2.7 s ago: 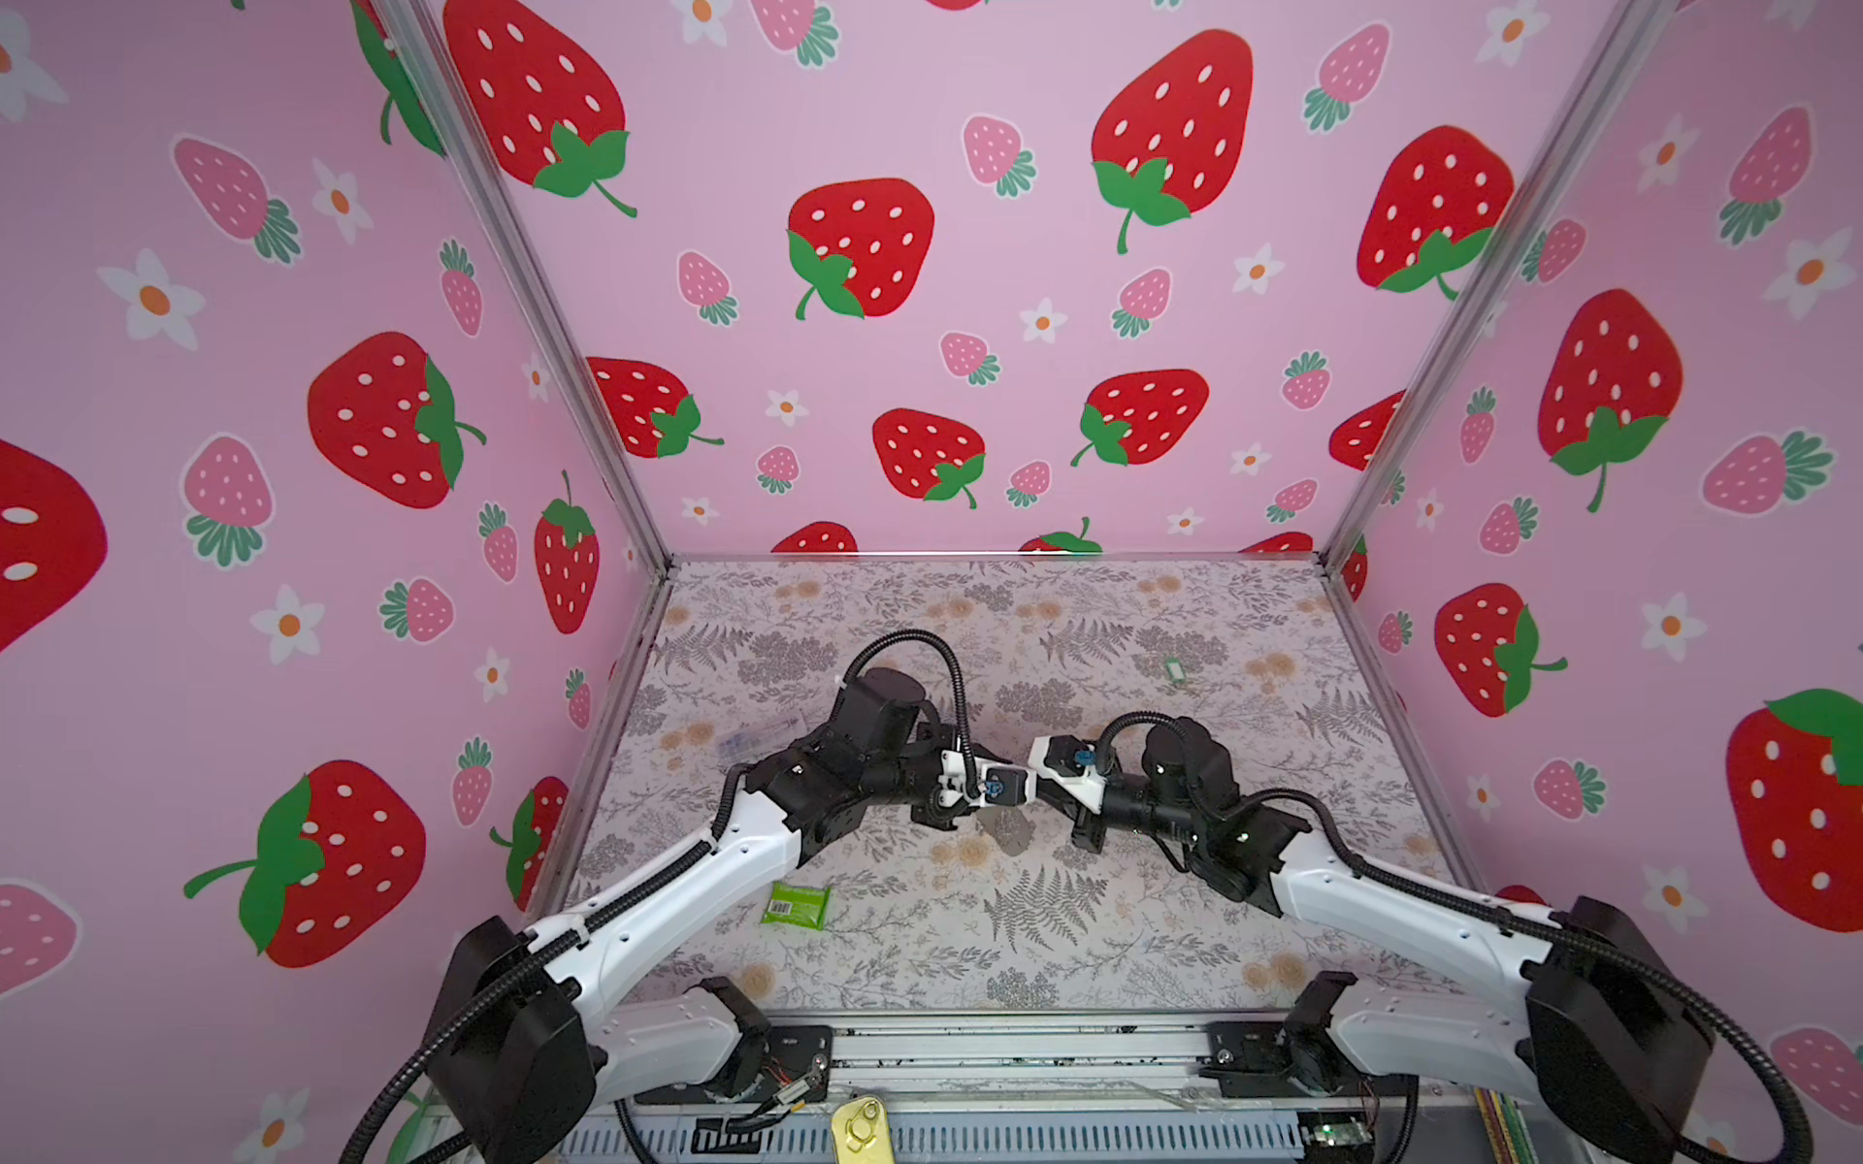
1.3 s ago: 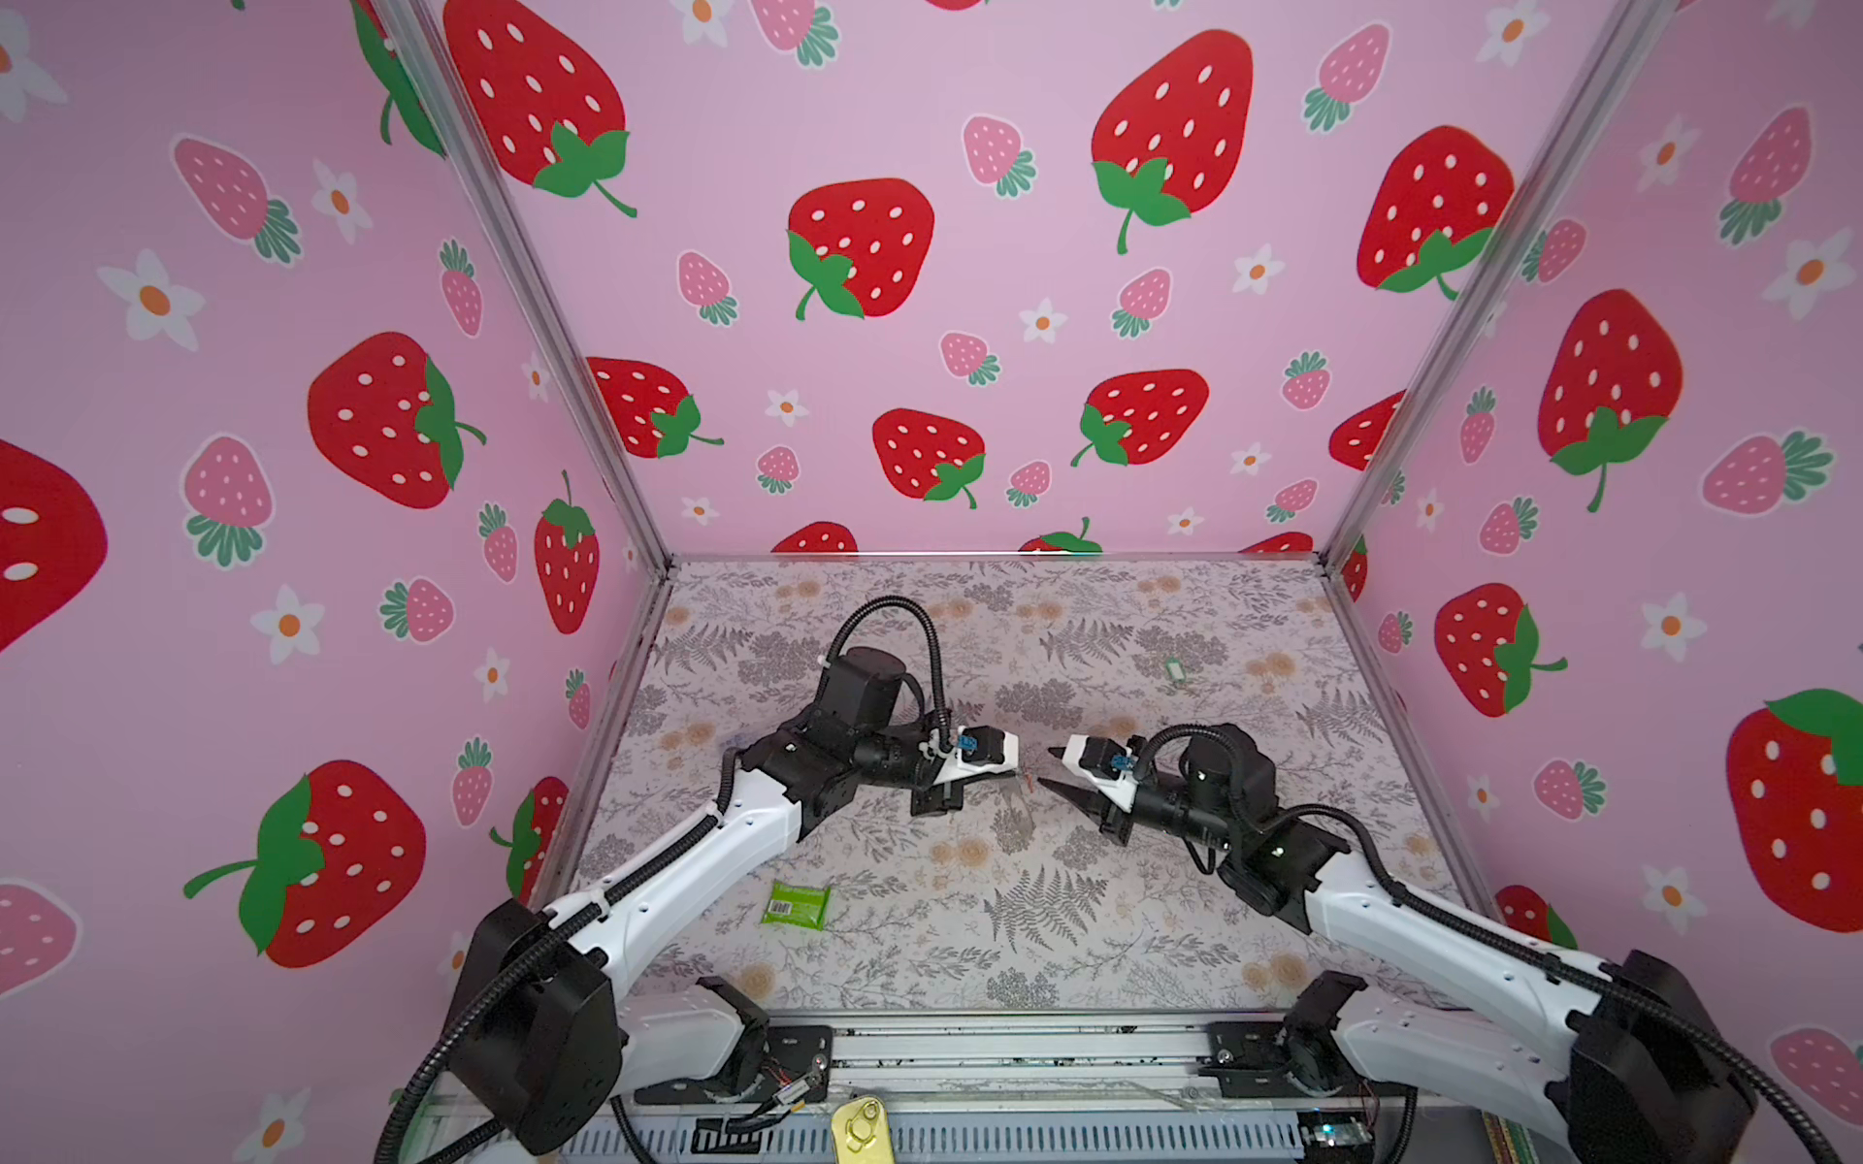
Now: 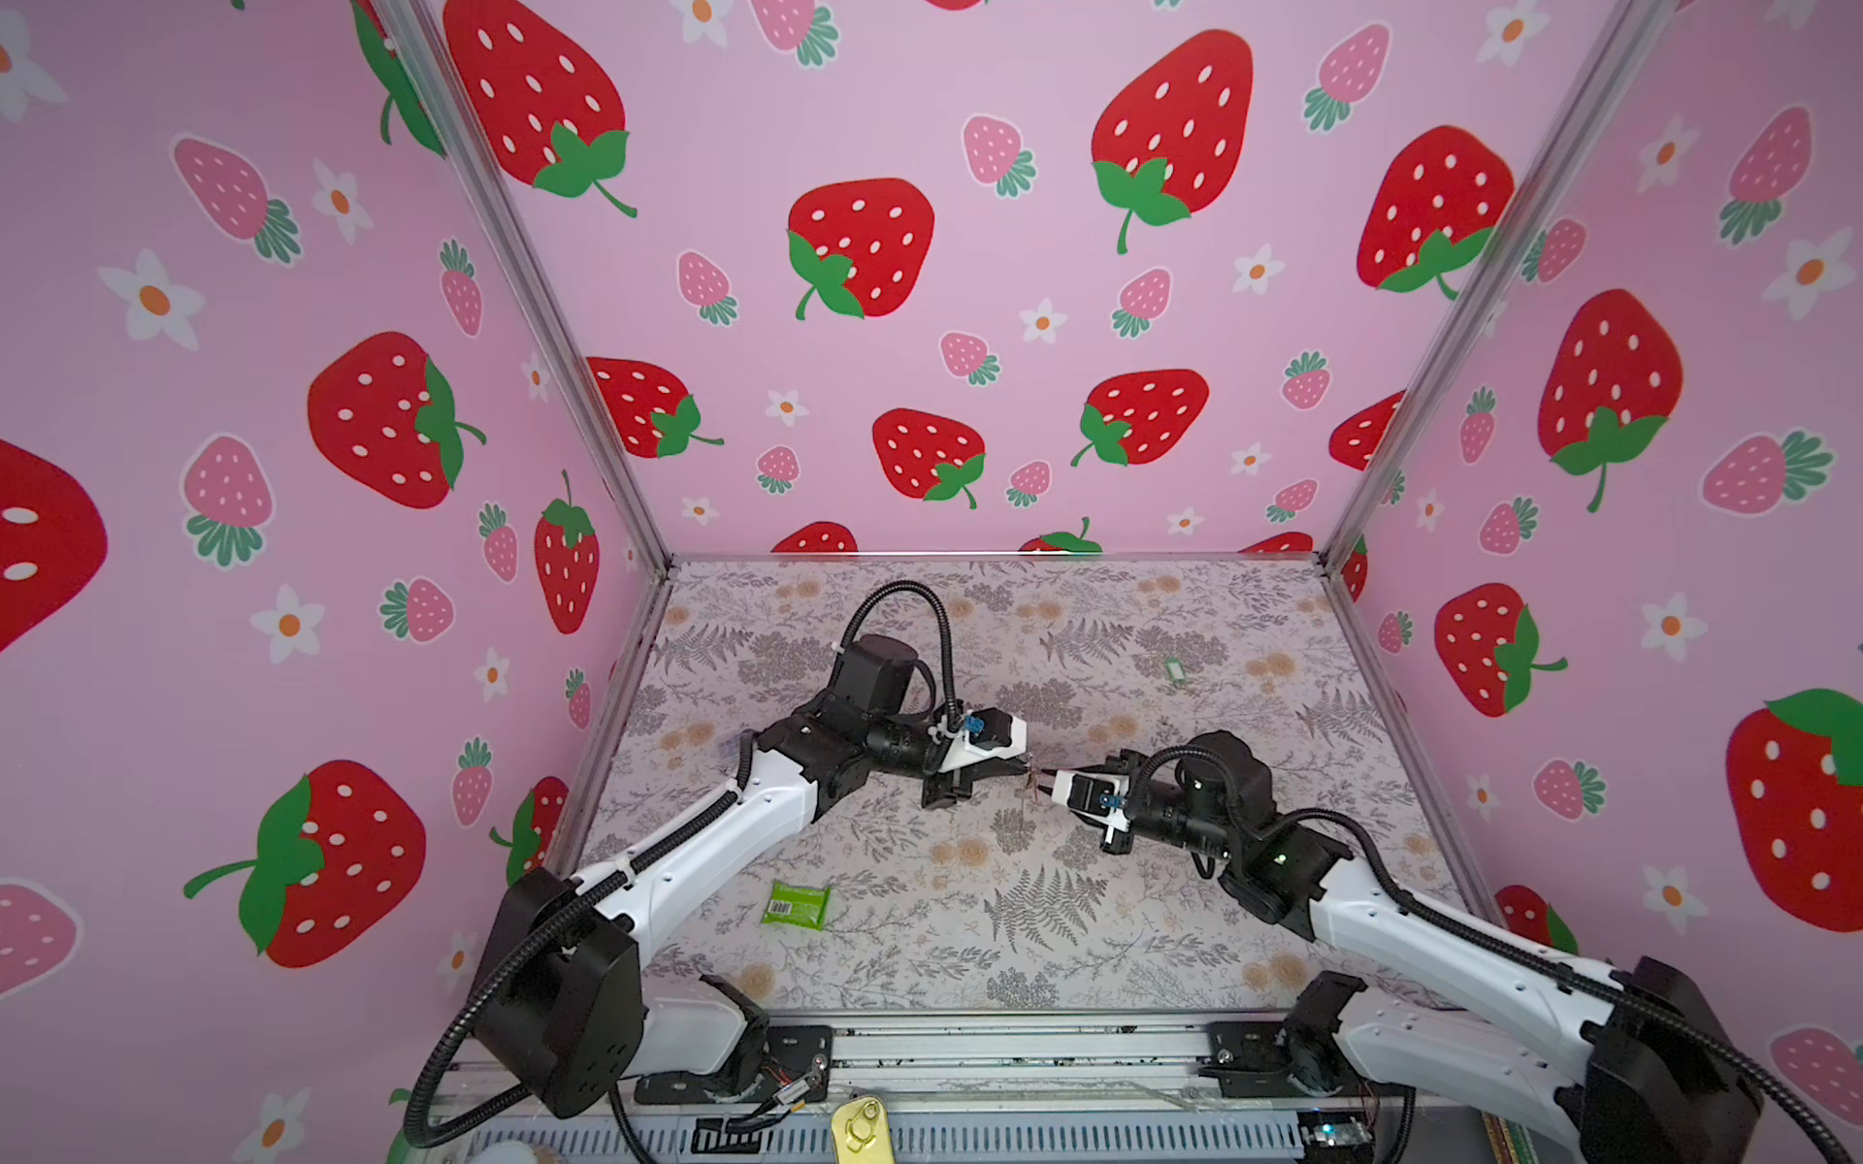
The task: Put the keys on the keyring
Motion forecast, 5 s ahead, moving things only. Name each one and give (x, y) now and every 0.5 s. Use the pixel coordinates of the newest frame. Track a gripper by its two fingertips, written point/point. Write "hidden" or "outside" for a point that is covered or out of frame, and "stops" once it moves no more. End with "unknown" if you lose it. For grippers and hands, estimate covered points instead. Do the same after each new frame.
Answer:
robot's right gripper: (1039, 787)/(1043, 775) (1038, 777)/(1042, 766) (1035, 777)/(1035, 777) (1041, 759)/(1041, 759) (1038, 737)/(1038, 736) (1065, 745)/(1076, 727) (1038, 784)/(1042, 772) (1032, 783)/(1035, 774) (1034, 780)/(1037, 772) (1043, 781)/(1053, 754) (1037, 780)/(1047, 755)

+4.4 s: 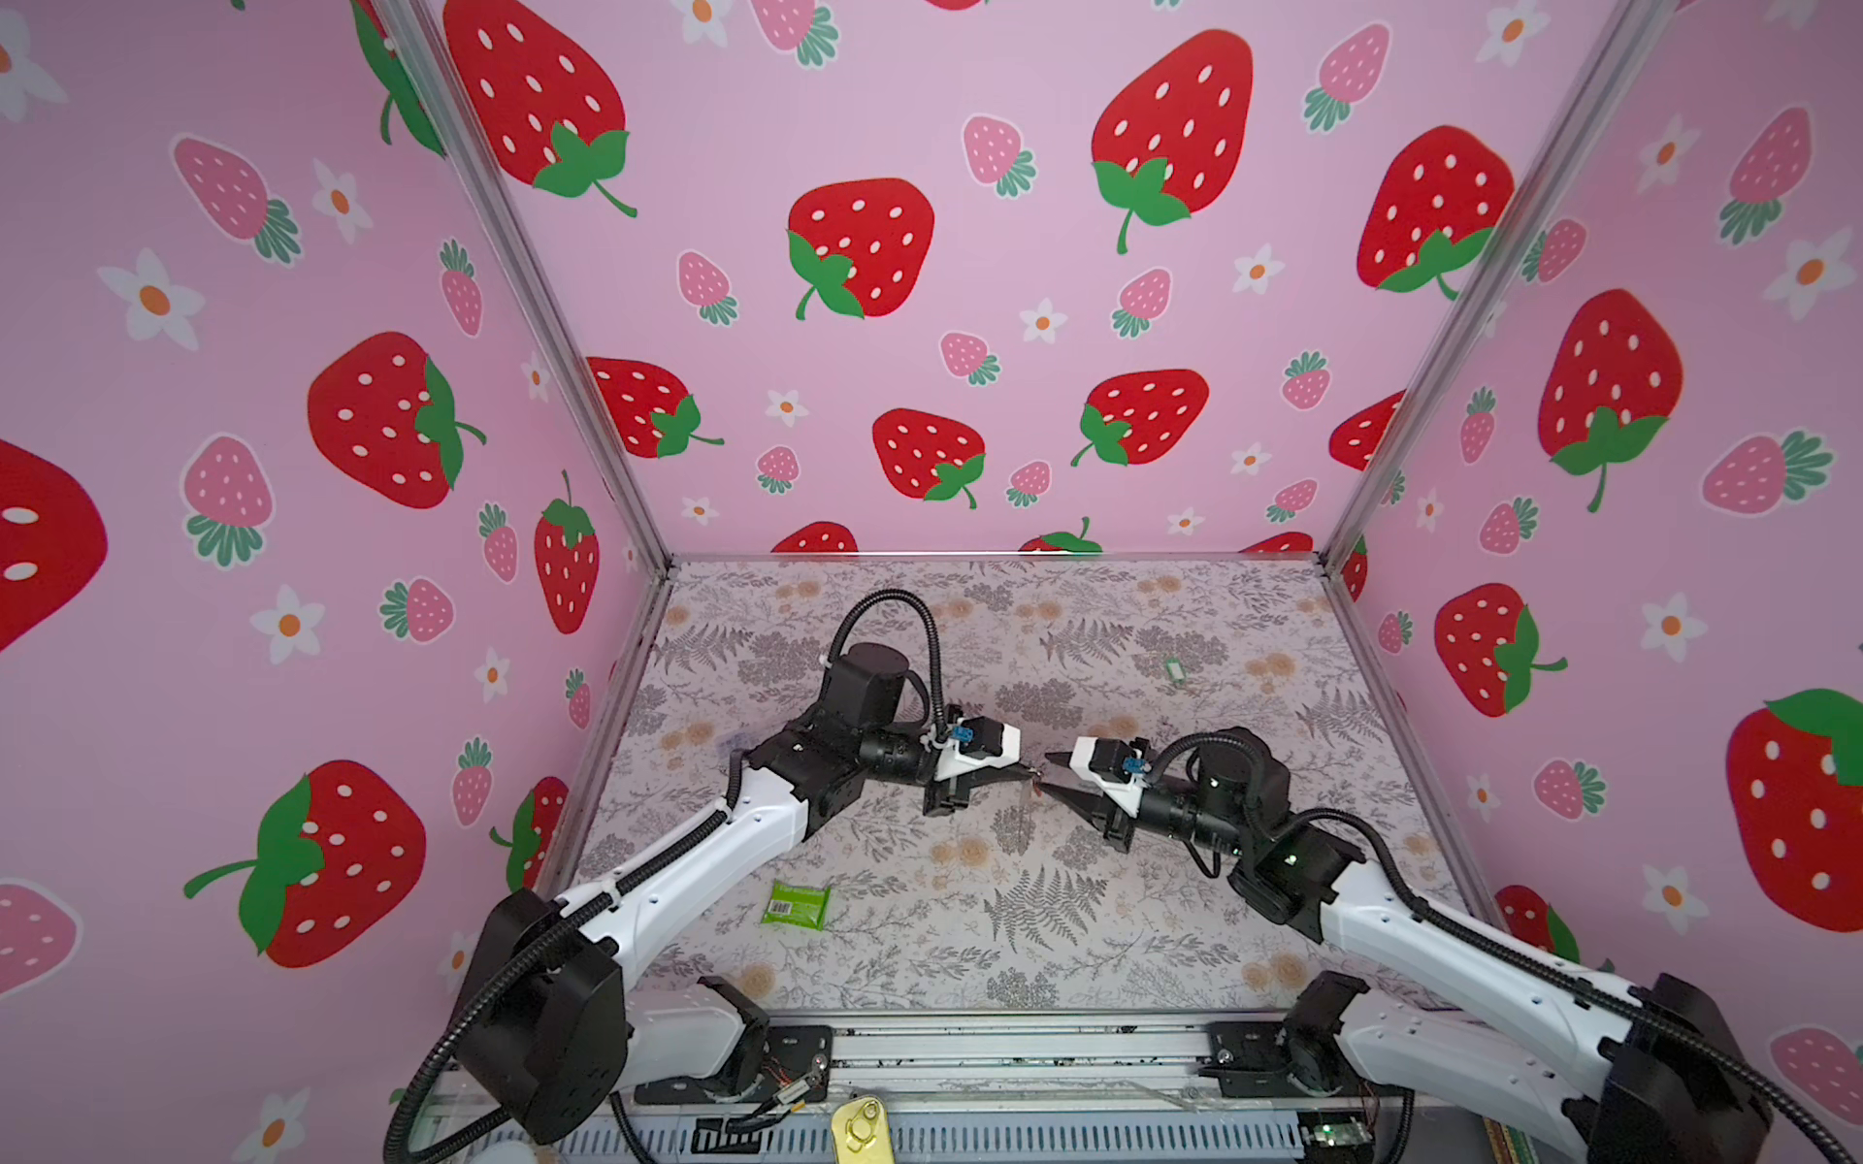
large flat metal keyring: (1019, 818) (1026, 807) (1033, 796) (1038, 788) (1039, 780) (1037, 772) (1046, 799) (1042, 815) stops
small red key: (1033, 783) (1038, 769) (1043, 756) (1047, 744) (1049, 736) (1051, 735) (1051, 767) (1048, 781) stops
robot's left gripper: (1028, 772)/(1028, 772) (1032, 754)/(1032, 754) (1035, 747)/(1035, 747) (1035, 740)/(1035, 740) (1035, 727)/(1035, 727) (1038, 721)/(1038, 721) (1040, 752)/(1040, 752) (1035, 779)/(1035, 779) stops
robot's right gripper: (1039, 782)/(1047, 758) (1037, 783)/(1047, 756) (1042, 754)/(1048, 742) (1049, 749)/(1049, 748) (1054, 740)/(1055, 739) (1055, 745)/(1063, 733) (1073, 742)/(1084, 721) (1052, 777)/(1058, 752) (1050, 788)/(1053, 767) stops

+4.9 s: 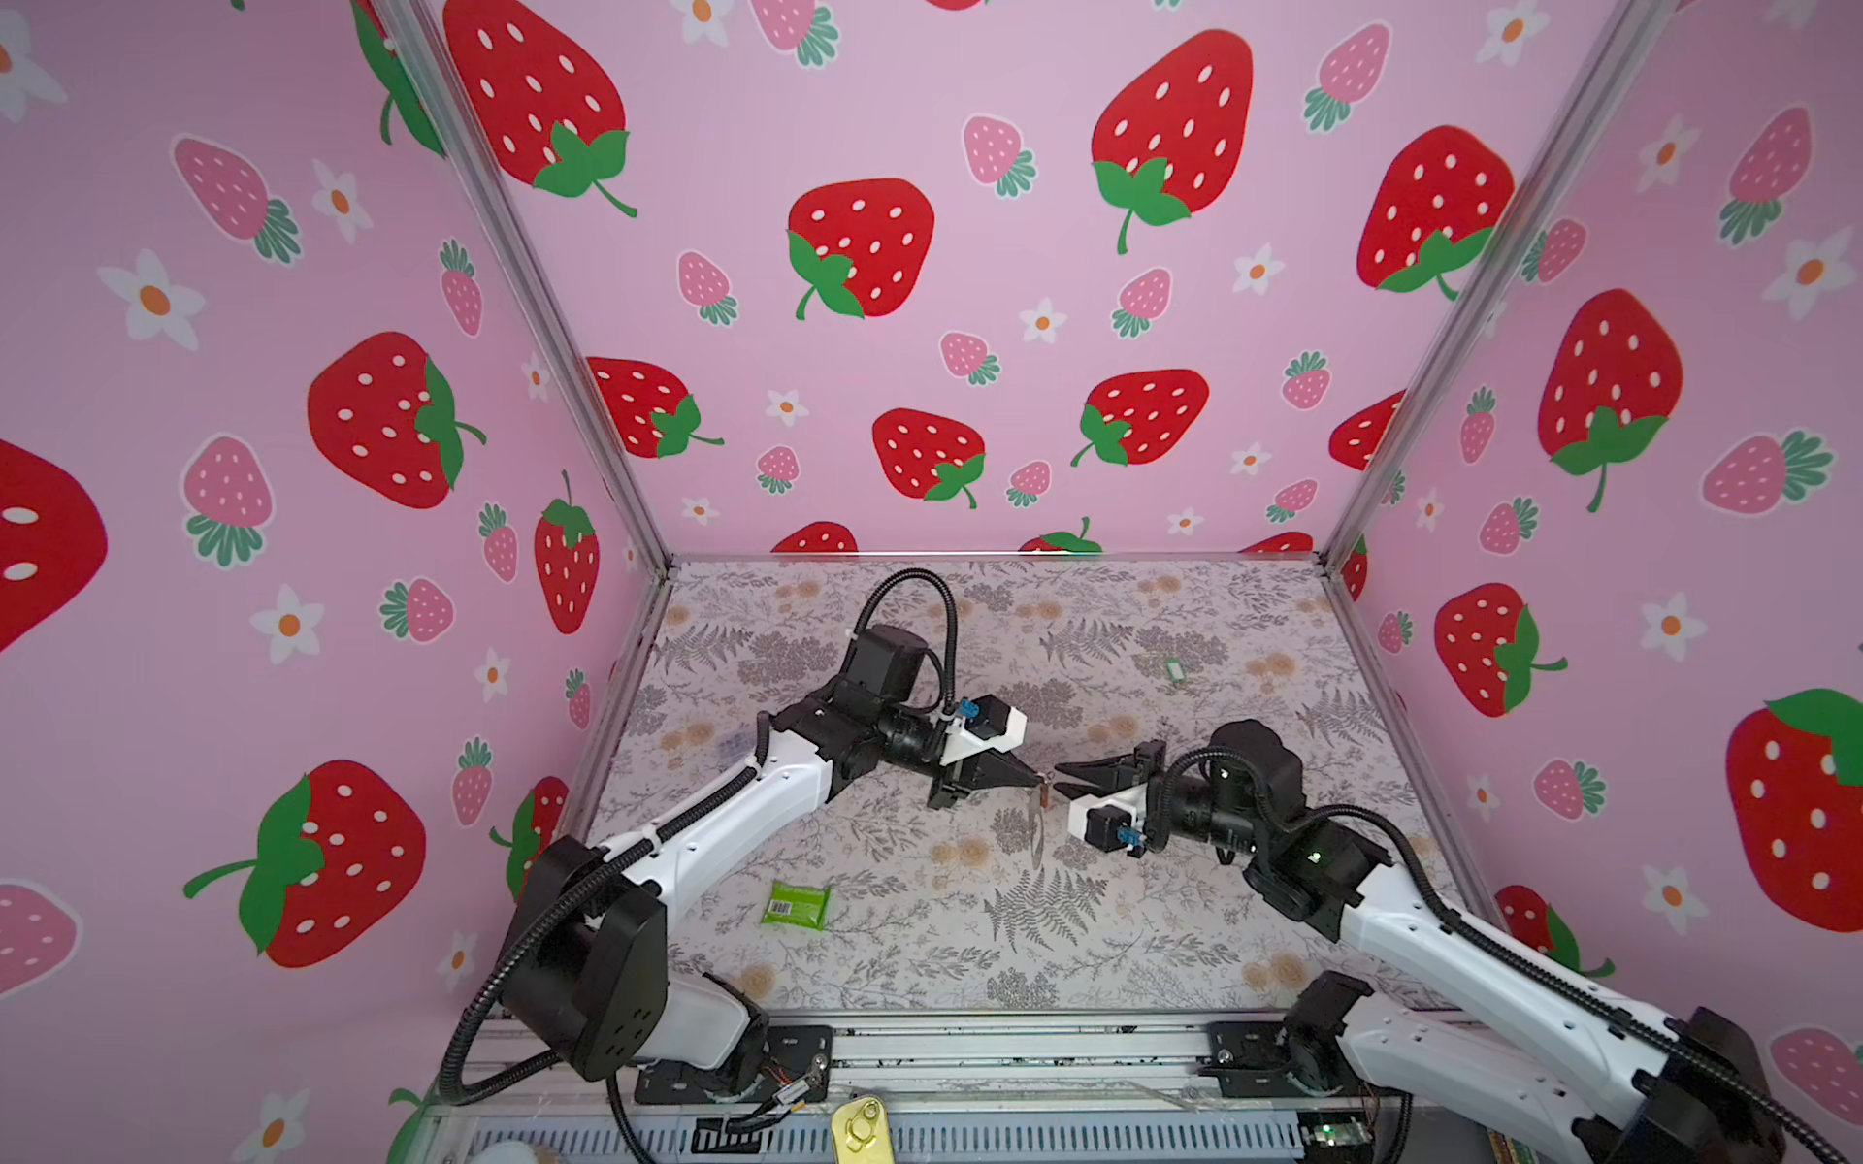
small red key: (1045, 794) (1047, 793) (1045, 791) (1045, 785) (1046, 778) (1045, 778) (1033, 792) (1033, 779) (1030, 774) (1032, 761) (1033, 754)
robot's left gripper: (1036, 779)/(1036, 779) (1038, 775)/(1038, 775) (1038, 777)/(1038, 777) (1038, 775)/(1038, 775) (1040, 766)/(1040, 766) (1038, 764)/(1038, 764) (1031, 777)/(1031, 777) (1027, 777)/(1027, 777) (1028, 769)/(1028, 769) (1027, 761)/(1026, 774) (1009, 740)/(1009, 760)
robot's right gripper: (1055, 784)/(1057, 768) (1057, 785)/(1058, 769) (1052, 780)/(1053, 765) (1052, 775)/(1052, 775) (1053, 768)/(1053, 768) (1058, 769)/(1062, 752) (1055, 774)/(1059, 756) (1037, 780)/(1040, 767) (1035, 778)/(1037, 768) (1037, 770)/(1037, 770) (1030, 754)/(1030, 754)

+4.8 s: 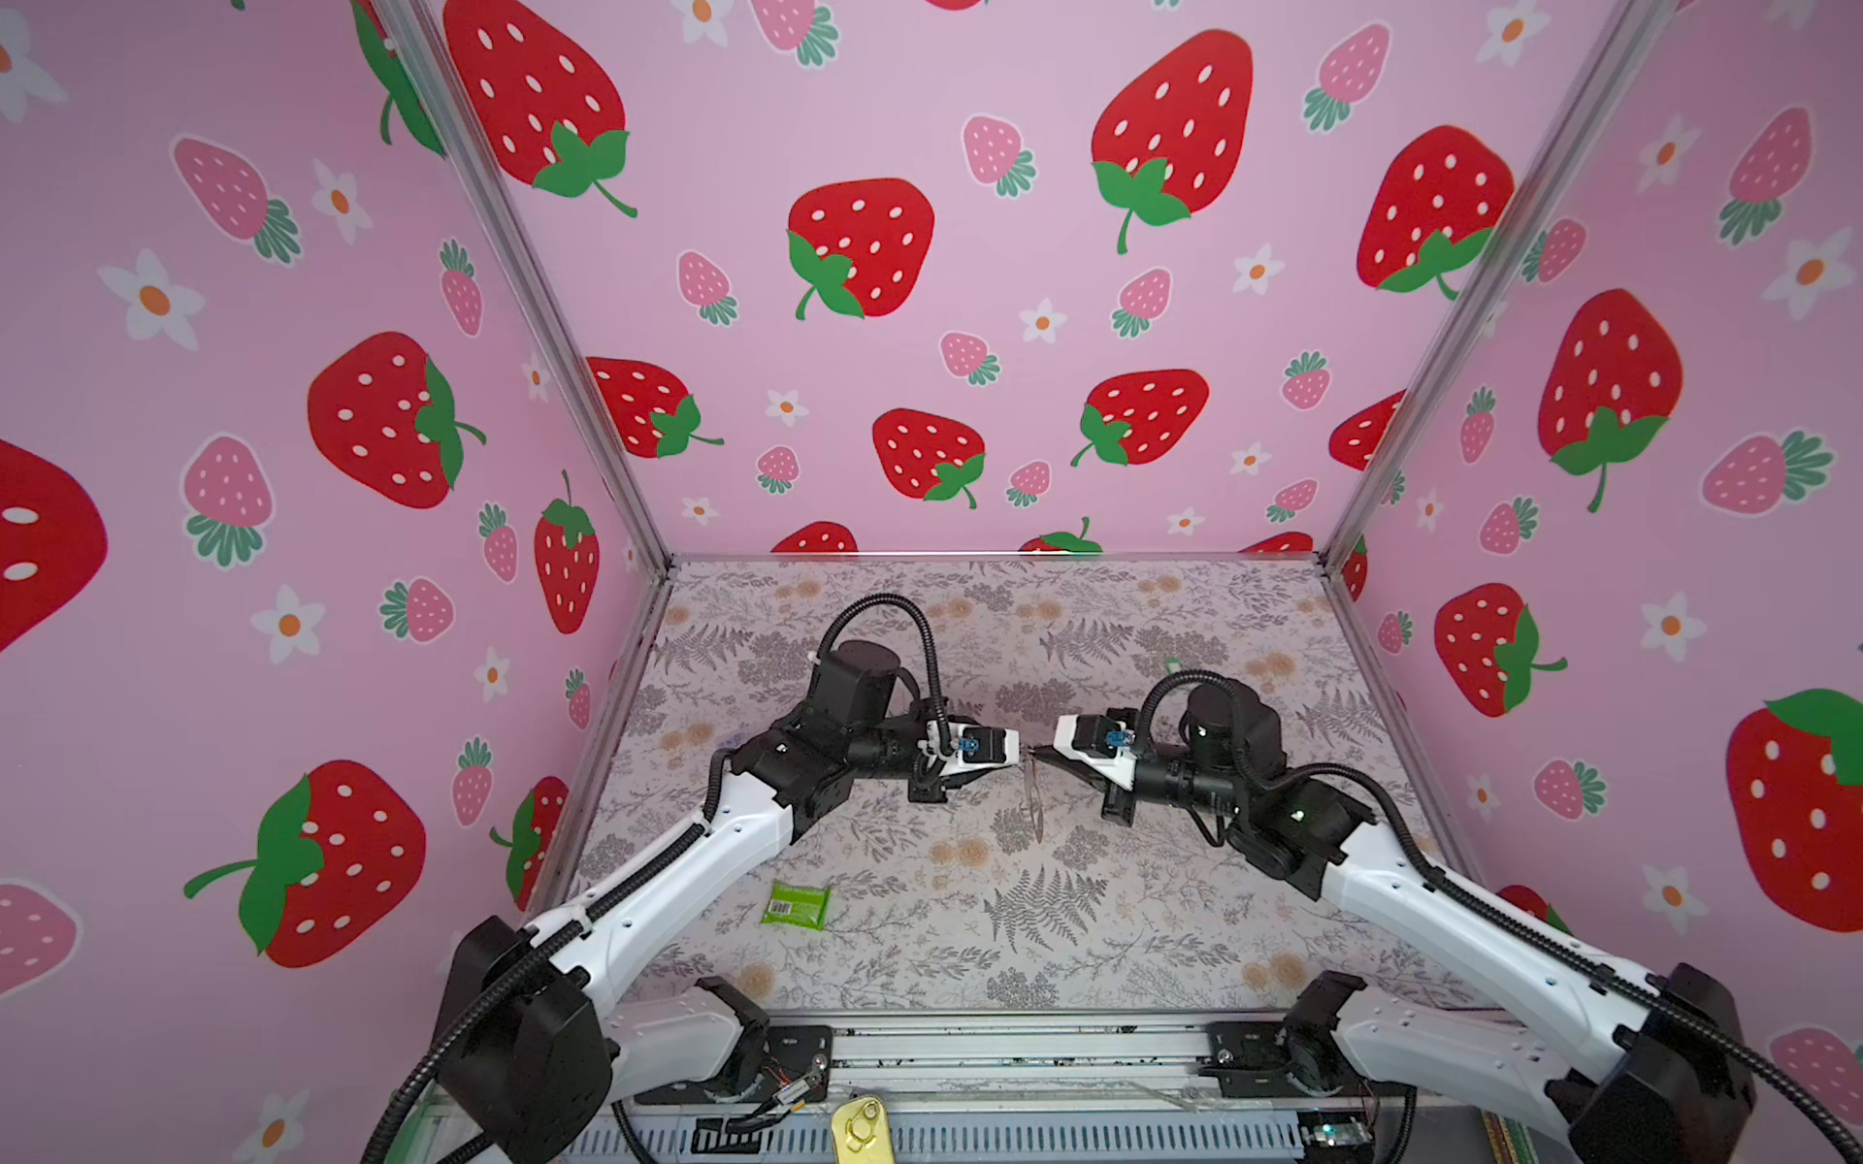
large flat metal keyring: (1030, 800) (1021, 797) (1016, 796) (1016, 800) (1016, 793) (1023, 785) (1031, 772) (1029, 757) (1030, 752) (1038, 741) (1028, 731)
small red key: (1033, 754) hidden hidden hidden hidden hidden (1045, 739) (1047, 723) (1052, 710) (1054, 698) (1050, 689)
robot's left gripper: (1009, 741)/(1009, 761) (1004, 733)/(1005, 750) (1015, 742)/(1015, 758) (1025, 750)/(1024, 766) (1025, 748)/(1024, 758) (1029, 752)/(1029, 752) (1028, 724)/(1028, 724) (1039, 705)/(1039, 705) (1041, 701)/(1041, 701) (1042, 685)/(1042, 685) (1041, 670)/(1041, 670)
robot's right gripper: (1035, 754)/(1035, 754) (1026, 764)/(1026, 764) (1027, 766)/(1027, 766) (1029, 764)/(1029, 764) (1028, 760)/(1028, 760) (1032, 759)/(1036, 746) (1060, 754)/(1073, 729) (1050, 730)/(1066, 704) (1053, 712)/(1061, 700) (1052, 704)/(1053, 703) (1047, 690)/(1048, 689)

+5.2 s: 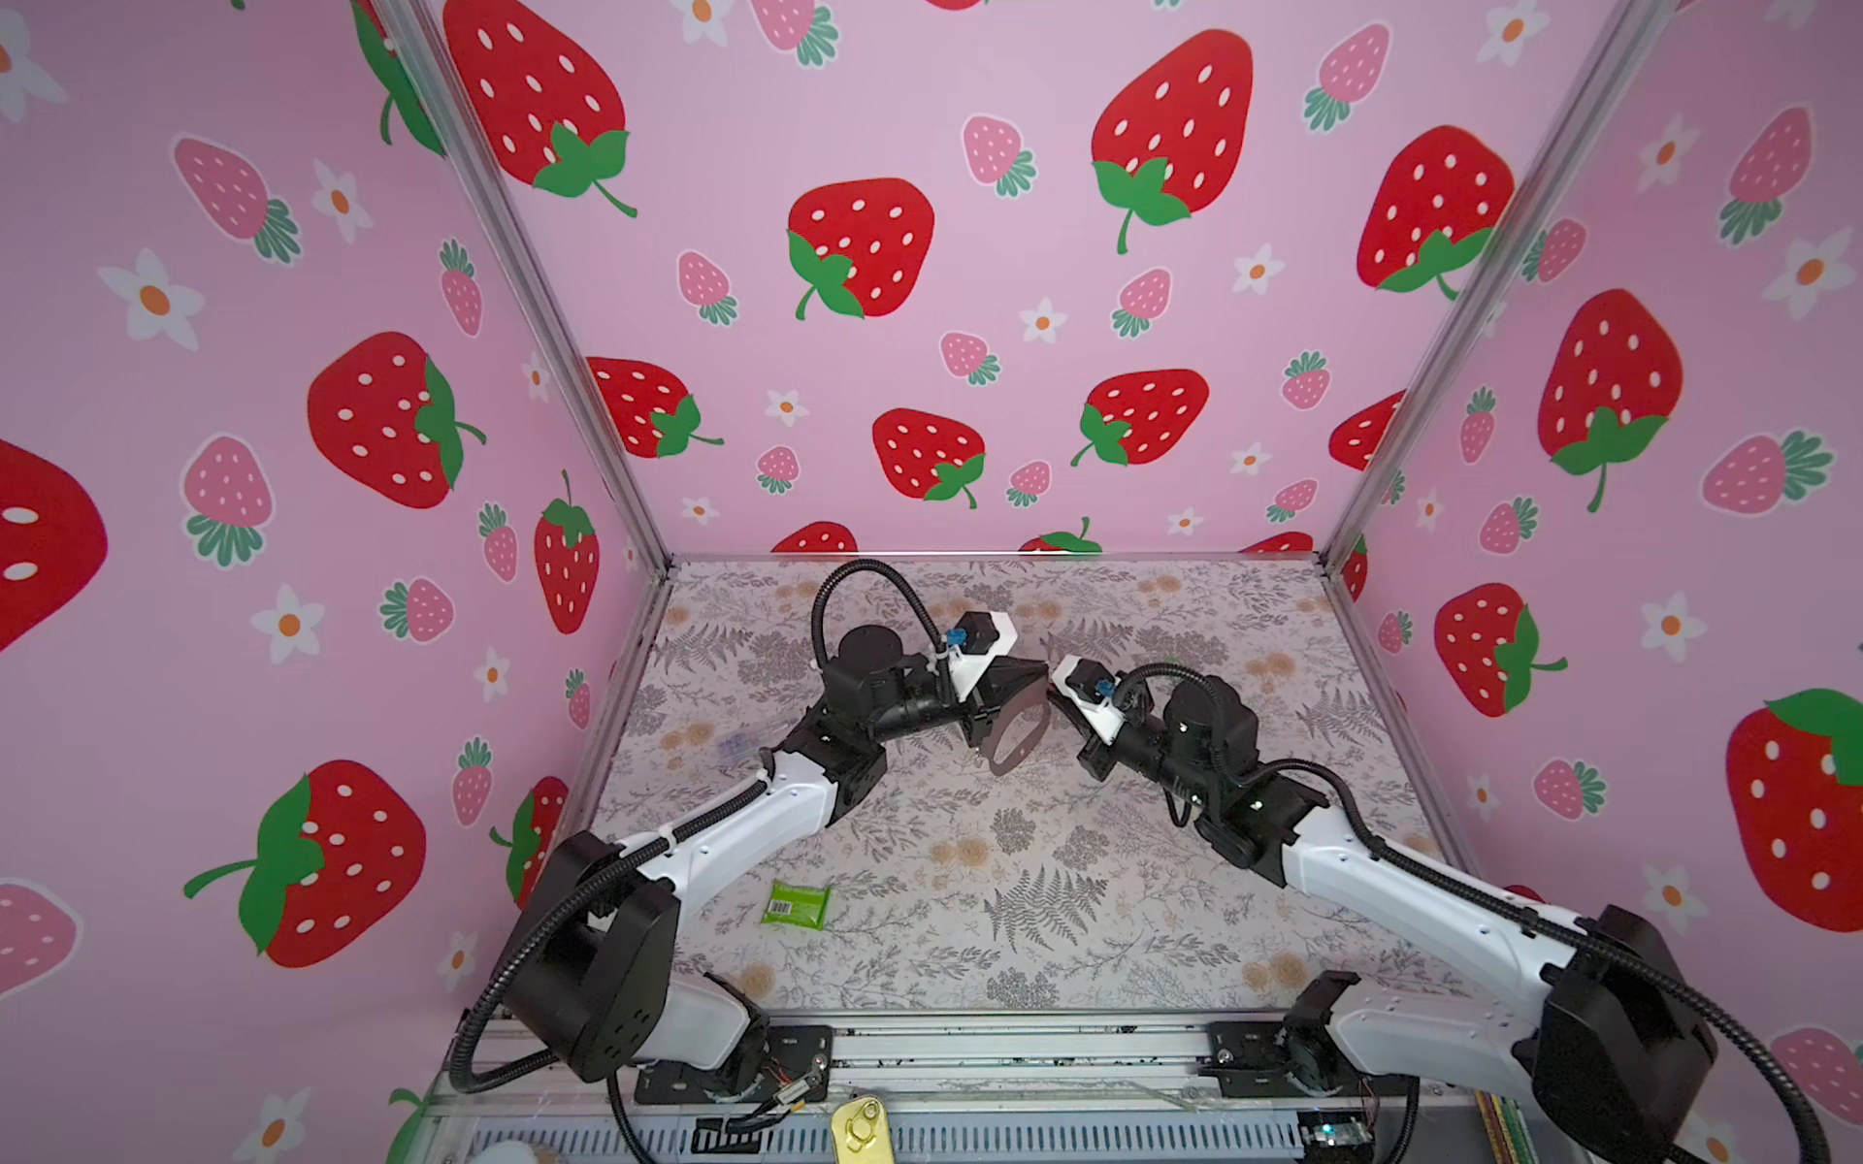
large flat metal keyring: (1019, 727) (1019, 725) (1020, 728) (1012, 721) (968, 731) (1008, 736) (1030, 745) (1051, 757) stops
small red key: (1048, 687) (1053, 676) (1049, 665) (1007, 675) (981, 689) (1040, 713) (1090, 746) (1121, 762) (1135, 760) hidden hidden
robot's left gripper: (1043, 667)/(1043, 667) (1041, 663)/(1041, 663) (1036, 678)/(1036, 678) (930, 647)/(963, 678) (863, 642)/(928, 674) (879, 658)/(939, 687) (904, 661)/(962, 692) (915, 663)/(971, 697) (926, 659)/(973, 689) (941, 693)/(975, 703) (920, 712)/(946, 710)
robot's right gripper: (1043, 691)/(1044, 690) (1058, 682)/(1058, 681) (1071, 672)/(1072, 671) (1008, 676)/(1008, 675) (984, 687)/(985, 687) (1059, 704)/(1060, 704) (1111, 729)/(1112, 728) (1144, 757)/(1145, 756) (1160, 717)/(1182, 693) (1081, 696)/(1096, 680) (989, 747)/(996, 736)

